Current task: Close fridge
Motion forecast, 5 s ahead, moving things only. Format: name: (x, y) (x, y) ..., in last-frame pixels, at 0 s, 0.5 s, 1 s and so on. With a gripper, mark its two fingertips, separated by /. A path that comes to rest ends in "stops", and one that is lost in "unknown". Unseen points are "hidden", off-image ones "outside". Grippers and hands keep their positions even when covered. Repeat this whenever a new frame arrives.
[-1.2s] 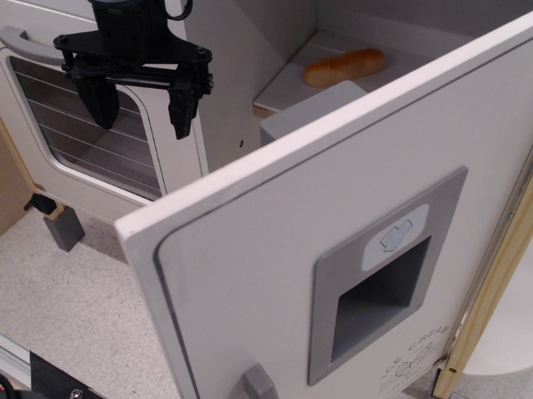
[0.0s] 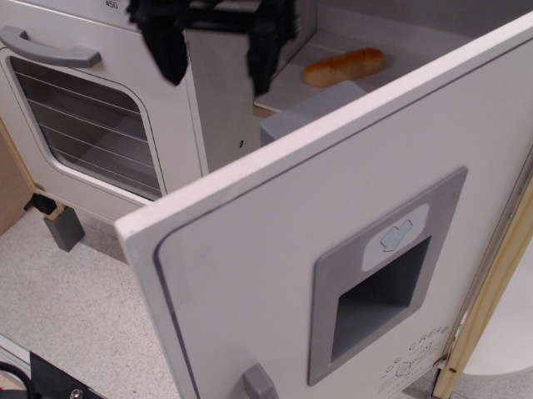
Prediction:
white toy fridge door: (348, 254) (348, 254) (348, 254) (346, 251) (330, 219) (314, 172) (315, 170) (315, 167) (324, 160) (343, 146) (349, 140)
black robot gripper: (176, 85)/(260, 95) (257, 41)/(354, 59) (293, 49)/(396, 78) (312, 67)/(416, 106) (295, 47)/(392, 88) (272, 0)/(364, 40) (255, 24)/(351, 68) (228, 100)/(319, 139) (211, 157)/(291, 182) (213, 138)/(283, 150) (223, 119)/(292, 127)

